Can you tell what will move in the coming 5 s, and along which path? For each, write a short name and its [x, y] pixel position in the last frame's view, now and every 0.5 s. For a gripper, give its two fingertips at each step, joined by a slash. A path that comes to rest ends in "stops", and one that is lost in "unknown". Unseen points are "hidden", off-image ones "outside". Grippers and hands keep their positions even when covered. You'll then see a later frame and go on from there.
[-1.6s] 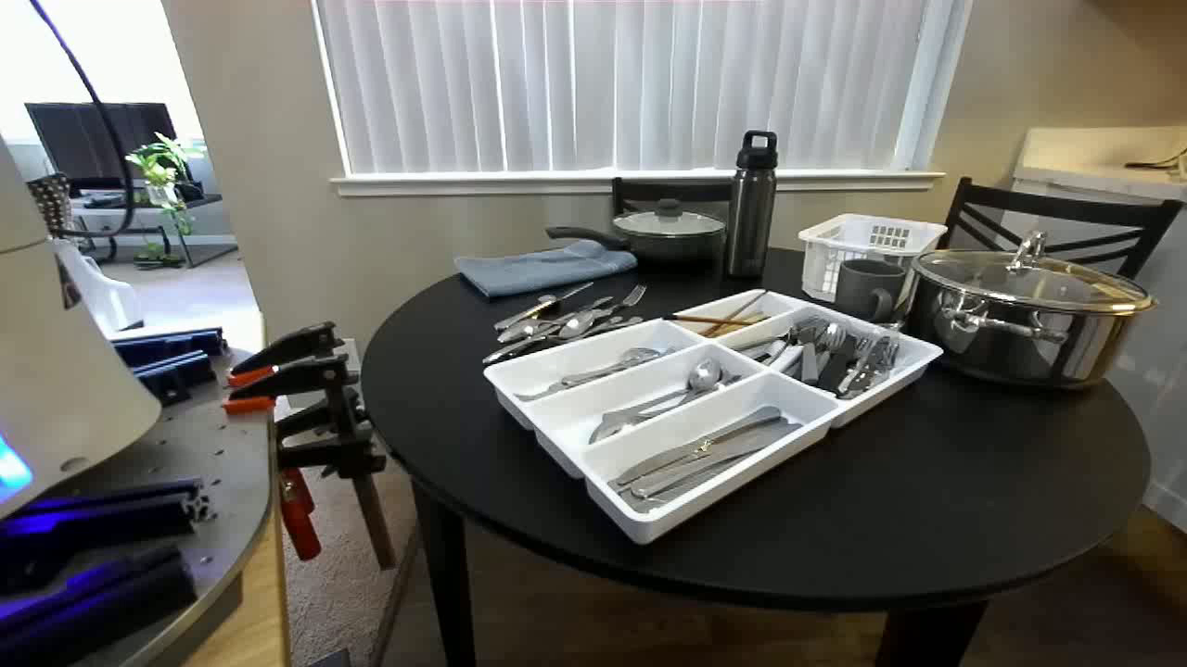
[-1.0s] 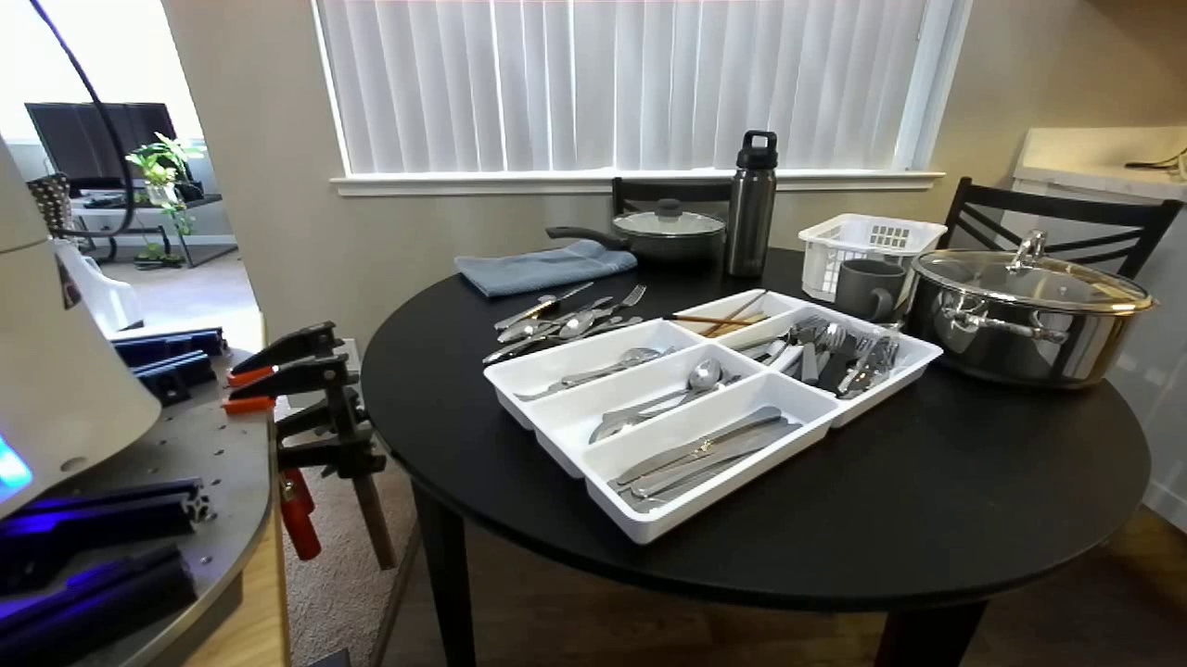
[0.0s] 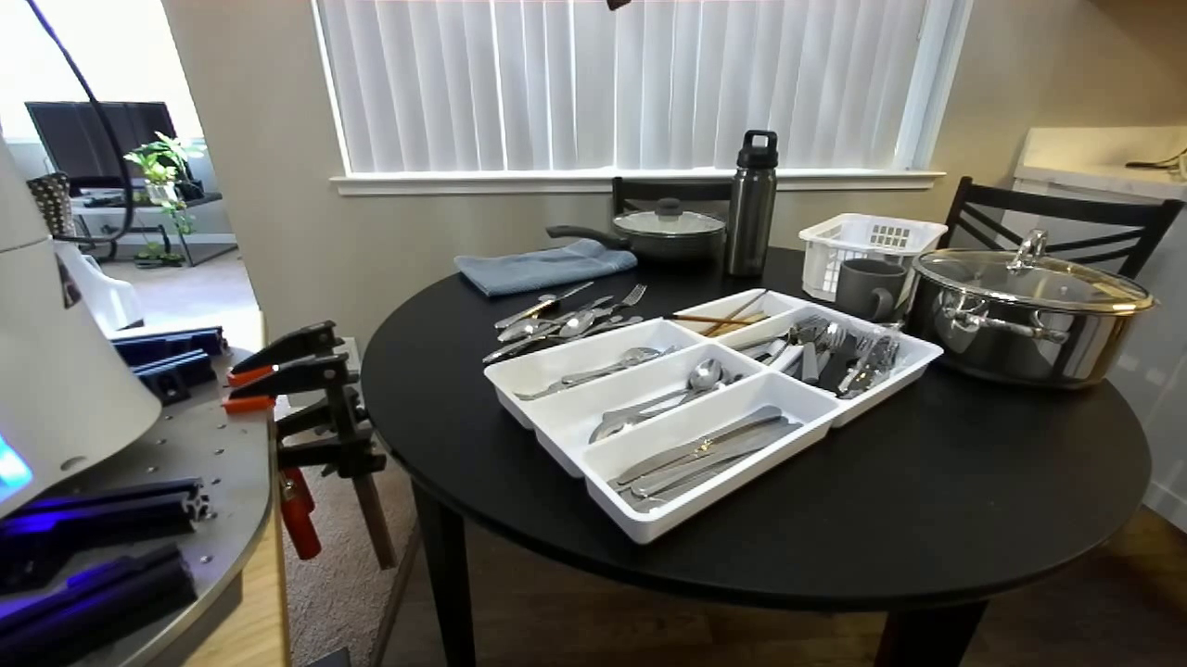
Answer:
gripper: outside/[623, 11] [595, 106]/[538, 99] [588, 115]/[529, 105] [545, 145]/[493, 130] [501, 209]/[452, 193] [505, 268]/[455, 254] [516, 292]/[467, 281] [536, 311]/[496, 297] [548, 319]/[511, 305] [561, 297]/[524, 288] [554, 300]/[519, 287]

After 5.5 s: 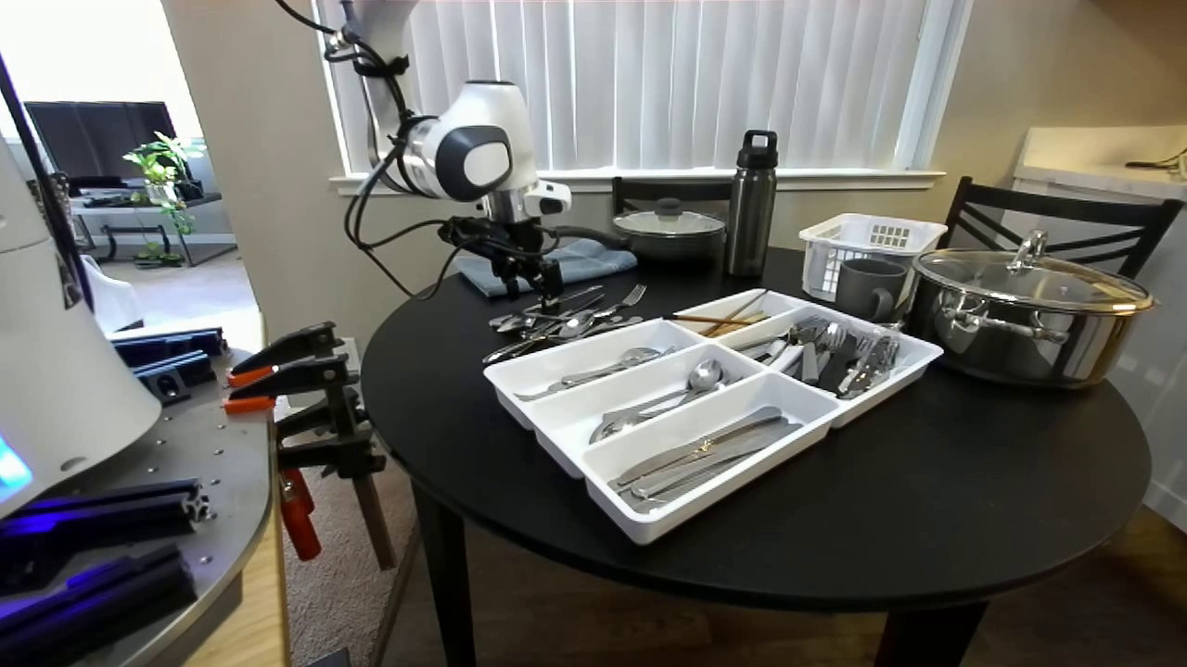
steel table knife: [547, 306] [548, 305] [553, 304] [574, 266] [587, 248] [640, 266] [666, 347] [683, 391] [714, 463] stops
gripper: [549, 316]/[517, 301] [546, 317]/[528, 308] [555, 310]/[551, 308] [578, 271]/[573, 269] [596, 251]/[591, 250] [665, 259]/[657, 259] [682, 365]/[673, 364] [689, 410]/[679, 408] [737, 424]/[705, 420] [719, 313]/[662, 309] [604, 259]/[555, 249]

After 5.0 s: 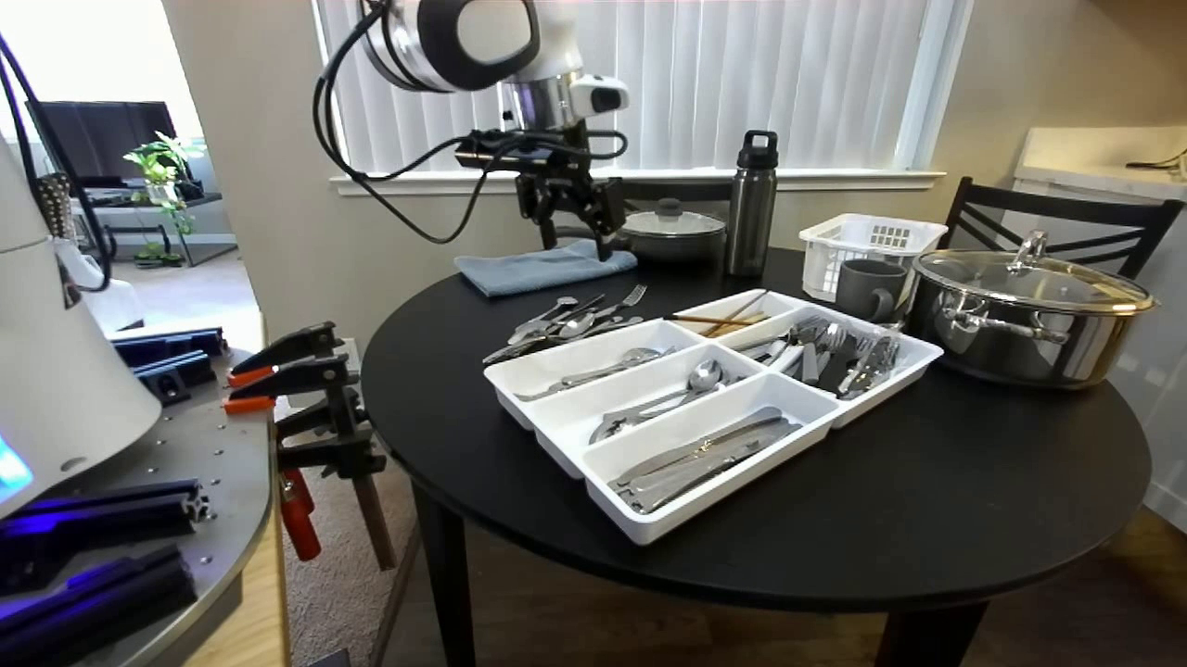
steel spoon: [543, 337] [543, 337] [543, 337] [543, 337] [543, 337] [552, 323] [562, 303] [581, 249] [616, 292] [614, 364] [628, 391]
gripper: [604, 259]/[555, 249] [548, 298]/[500, 281] [534, 336]/[486, 315] [532, 354]/[485, 333] [536, 366]/[509, 354] [530, 360]/[522, 356] [542, 314]/[534, 311] [566, 268]/[558, 265] [598, 312]/[588, 308] [586, 386]/[575, 381] [605, 405]/[595, 402]

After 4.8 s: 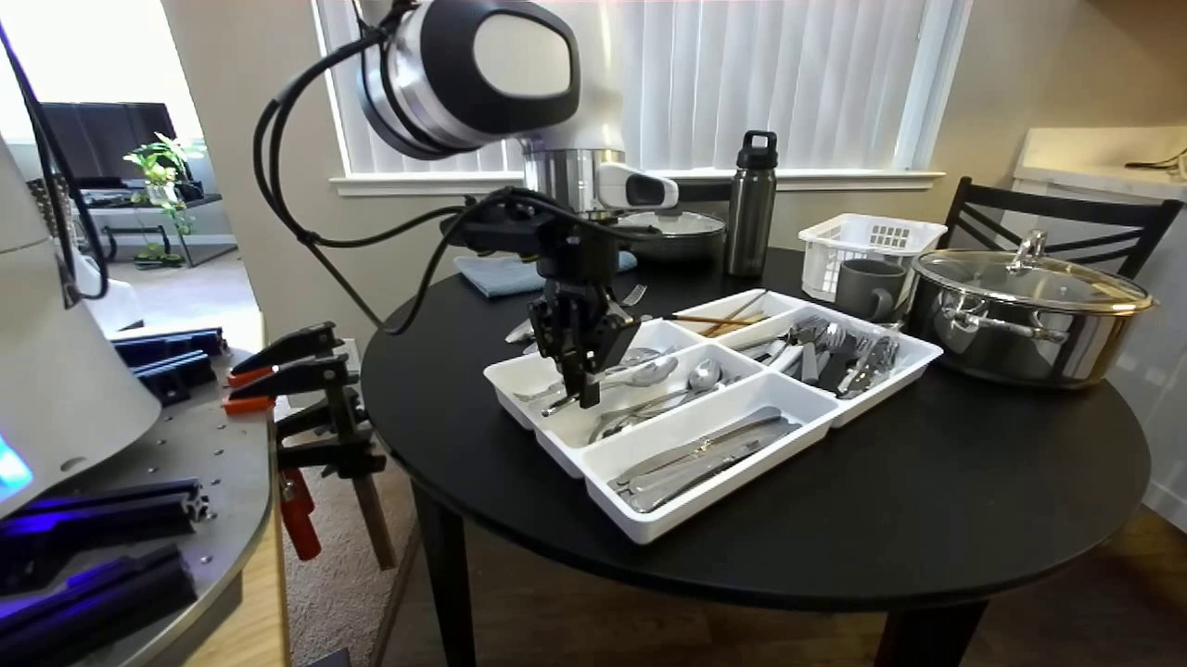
steel spoon: [614, 385] [647, 398] stops
steel fork: [601, 328] [601, 328] [601, 328] [601, 328] [601, 328] [601, 328] [601, 328] [601, 328] [612, 302] [627, 257] [627, 249]
gripper: [588, 405]/[578, 401] [629, 388]/[610, 382] [636, 307]/[594, 301] [561, 279]/[524, 260] [584, 306]/[549, 281] [607, 333]/[569, 309] [613, 341]/[579, 320] [606, 343]/[590, 334] [600, 336]/[598, 335] [623, 264]/[620, 263] [627, 251]/[623, 250]

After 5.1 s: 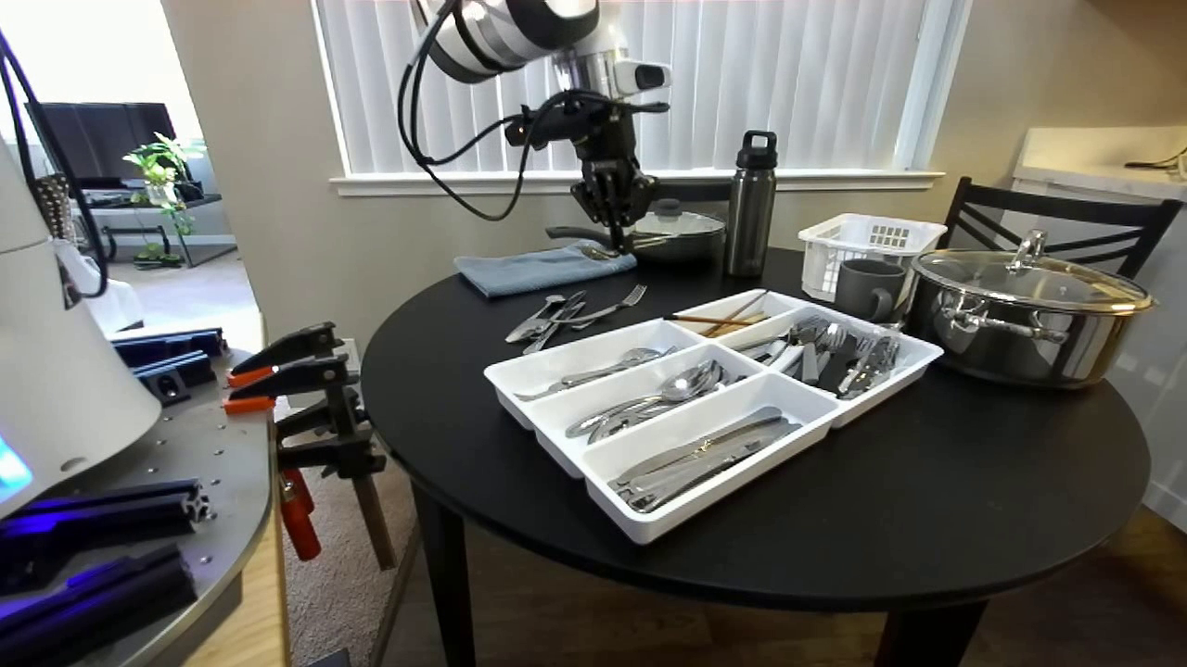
steel fork: [627, 248] [582, 273] [545, 304] [561, 319] [578, 345] [596, 371] stops
gripper: [626, 254]/[623, 254] [581, 277]/[577, 277] [542, 310]/[538, 310] [556, 324]/[553, 324] [590, 335]/[571, 333] [603, 271]/[566, 266] [553, 282]/[516, 266] [554, 309]/[519, 291] [556, 333]/[526, 316] [556, 335]/[542, 327] [559, 329]/[556, 327]

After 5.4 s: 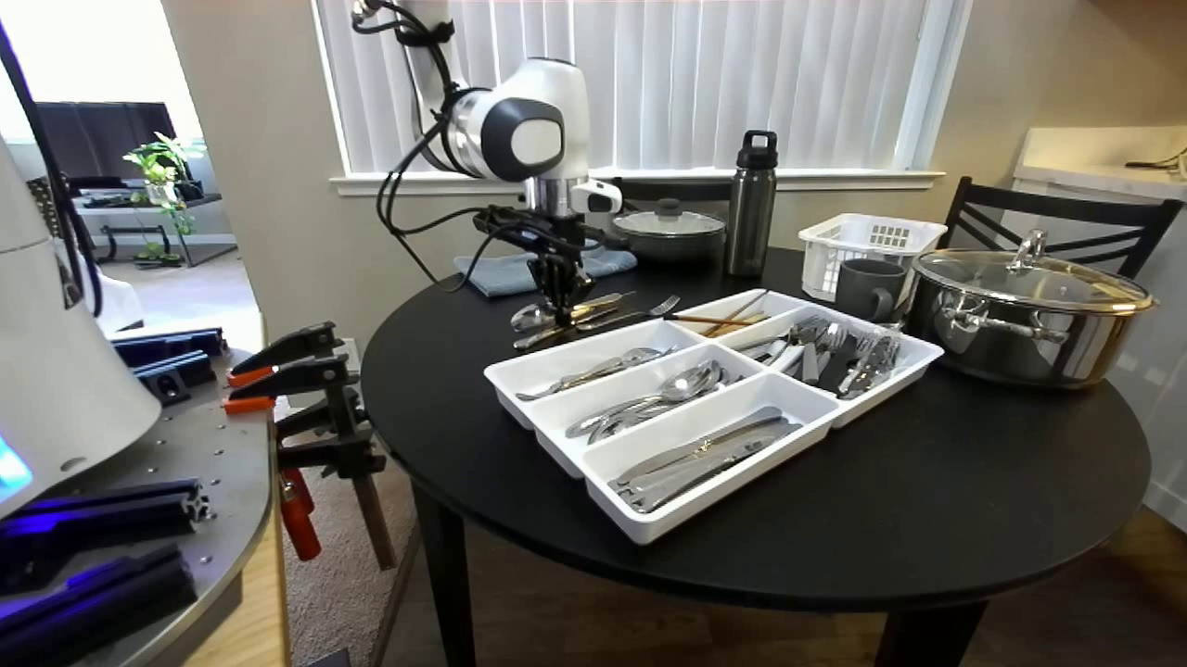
large steel spoon: [562, 311] [563, 283] [551, 280] [532, 305] [536, 315] [541, 324] stops
steel spoon: [575, 309] [576, 282] [563, 280] [542, 309] [550, 317] [557, 326] stops
gripper: [564, 326]/[561, 324] [578, 279]/[574, 277] [543, 301]/[539, 299] [535, 320]/[530, 319] [539, 322]/[519, 317] [552, 321]/[512, 312] [568, 321]/[522, 309] [563, 310]/[513, 301] [561, 322]/[507, 315] [555, 334]/[501, 327] [559, 337]/[523, 334]

